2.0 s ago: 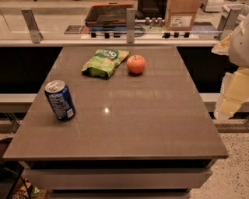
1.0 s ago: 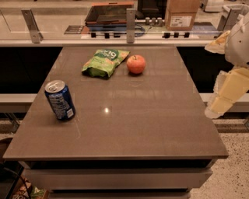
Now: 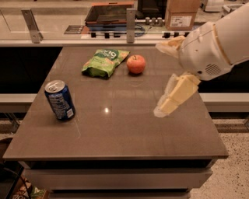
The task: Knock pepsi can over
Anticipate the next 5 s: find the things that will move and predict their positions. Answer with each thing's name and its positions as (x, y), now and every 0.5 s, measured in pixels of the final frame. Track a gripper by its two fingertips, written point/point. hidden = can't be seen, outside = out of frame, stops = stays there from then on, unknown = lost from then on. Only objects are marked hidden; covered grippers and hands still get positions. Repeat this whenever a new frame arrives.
robot gripper: (157, 114)/(157, 46) (135, 112)/(135, 48) (116, 111)/(115, 52) (107, 111)/(107, 58) (107, 111)/(107, 58) (95, 110)/(99, 59) (81, 110)/(89, 59) (69, 115)/(86, 64) (62, 120)/(82, 71) (53, 123)/(78, 75) (45, 123)/(73, 75)

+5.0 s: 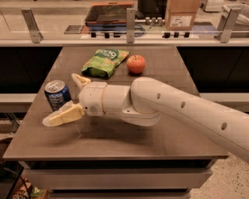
blue pepsi can: (60, 100) (60, 101) (58, 103) (57, 103) (57, 103) (62, 96) (70, 89) (76, 89) (79, 91) (81, 94) (79, 98)
robot gripper: (45, 123)/(73, 75) (41, 114)/(62, 80) (42, 106)/(54, 85) (42, 106)/(54, 85) (41, 106)/(53, 85) (46, 100)/(58, 79) (55, 92)/(65, 72) (60, 93)/(70, 74) (63, 95)/(72, 77) (65, 99)/(74, 81) (62, 105)/(71, 87)

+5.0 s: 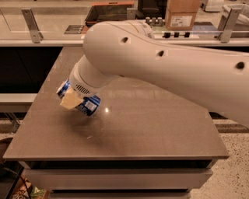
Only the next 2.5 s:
blue pepsi can: (79, 98) (81, 100) (82, 102) stops
robot gripper: (62, 105)/(71, 87) (66, 108)/(74, 90) (68, 110)/(75, 93) (68, 112)/(75, 95) stops

